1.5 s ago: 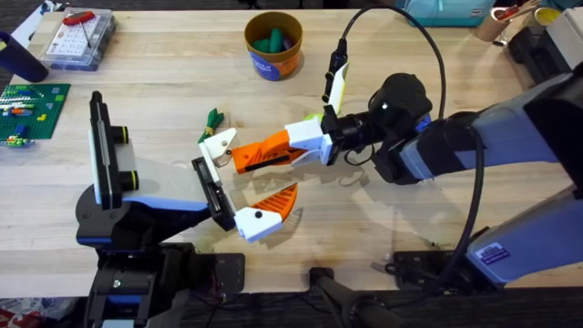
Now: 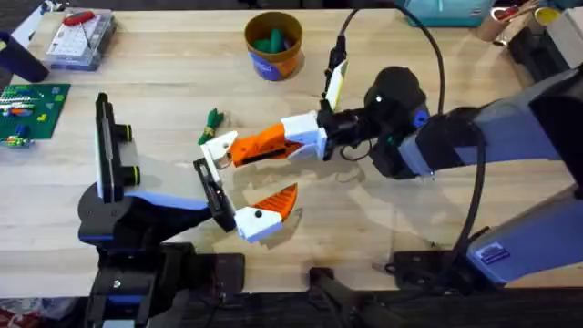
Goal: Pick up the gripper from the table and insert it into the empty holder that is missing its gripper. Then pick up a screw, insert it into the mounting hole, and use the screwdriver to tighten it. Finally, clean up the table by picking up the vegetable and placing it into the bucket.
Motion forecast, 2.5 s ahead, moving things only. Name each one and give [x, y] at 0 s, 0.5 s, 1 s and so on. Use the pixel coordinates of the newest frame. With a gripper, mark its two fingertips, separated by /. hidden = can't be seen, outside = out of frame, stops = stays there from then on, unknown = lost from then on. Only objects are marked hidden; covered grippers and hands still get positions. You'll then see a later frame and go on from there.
right gripper: [241, 159]/[246, 164] [236, 160]/[241, 165] [230, 161]/[235, 166] stops

